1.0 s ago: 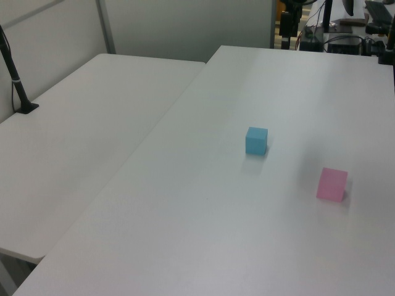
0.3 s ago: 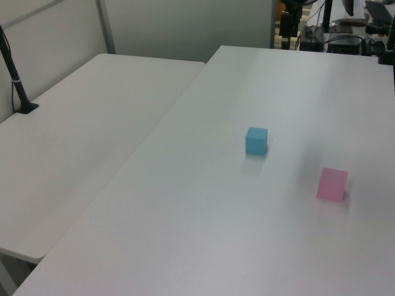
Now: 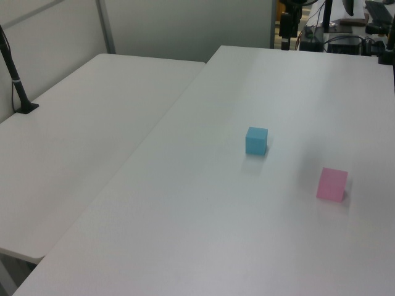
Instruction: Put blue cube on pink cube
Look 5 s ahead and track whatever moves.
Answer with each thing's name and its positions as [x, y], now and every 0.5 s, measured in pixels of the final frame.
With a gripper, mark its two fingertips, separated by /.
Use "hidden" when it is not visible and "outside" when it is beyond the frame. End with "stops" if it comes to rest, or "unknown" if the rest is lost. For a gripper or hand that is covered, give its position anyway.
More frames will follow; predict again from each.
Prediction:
blue cube: [257, 141] [257, 141] [257, 141] [257, 141] [257, 141] [257, 141] [256, 134] [257, 106] [260, 84] [286, 83] [326, 106]
gripper: [293, 38]/[285, 50] [286, 47]/[279, 60] [274, 66]/[267, 79] [269, 109]/[262, 123] [265, 120]/[259, 135] [261, 132]/[255, 147] [258, 138]/[254, 148] [257, 95]/[251, 104] [257, 74]/[251, 82] [286, 82]/[282, 92] [326, 103]/[323, 114]

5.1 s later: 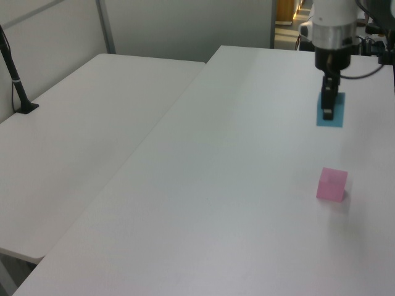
blue cube: [331, 110] [342, 150] [339, 161] [332, 164] stops
gripper: [331, 108]/[328, 119] [342, 147]/[341, 160] [340, 158]/[337, 171] [332, 160]/[328, 173] [332, 161]/[328, 174] [333, 161]/[329, 174] [339, 149]/[332, 170] [334, 80]/[325, 98] [309, 41]/[303, 56] [302, 37]/[297, 50] [296, 43]/[289, 56]

